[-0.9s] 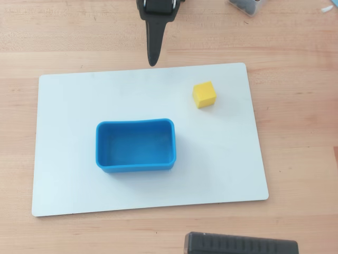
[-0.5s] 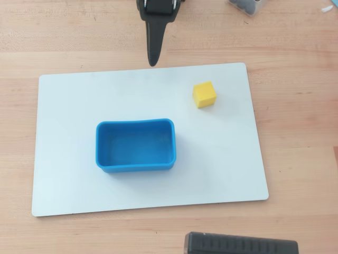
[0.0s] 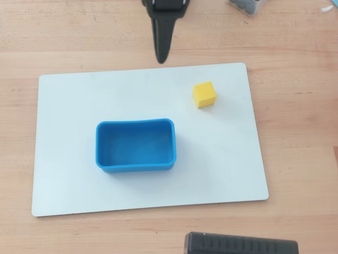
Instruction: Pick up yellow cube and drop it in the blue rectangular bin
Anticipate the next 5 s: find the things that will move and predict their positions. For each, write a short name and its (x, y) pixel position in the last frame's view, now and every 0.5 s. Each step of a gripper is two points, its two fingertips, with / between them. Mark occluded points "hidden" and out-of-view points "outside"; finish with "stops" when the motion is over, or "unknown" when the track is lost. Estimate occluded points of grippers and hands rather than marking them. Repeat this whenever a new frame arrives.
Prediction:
yellow cube: (204, 95) (204, 95) (204, 95) (204, 95) (204, 95) (202, 94) (193, 93) (171, 104) (141, 117) (134, 132) (129, 147)
gripper: (161, 65)/(161, 65) (189, 77)/(189, 77) (208, 80)/(208, 80) (201, 83)/(208, 98) (204, 81)/(212, 100) (205, 85)/(209, 95) (198, 87)/(201, 97) (177, 102)/(179, 112) (144, 118)/(144, 128) (136, 136)/(135, 146) (136, 136)/(134, 149)

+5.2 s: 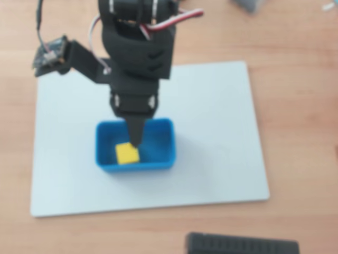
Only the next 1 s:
gripper: (138, 132)/(137, 144) (156, 85)/(156, 87) (164, 69)/(164, 69)

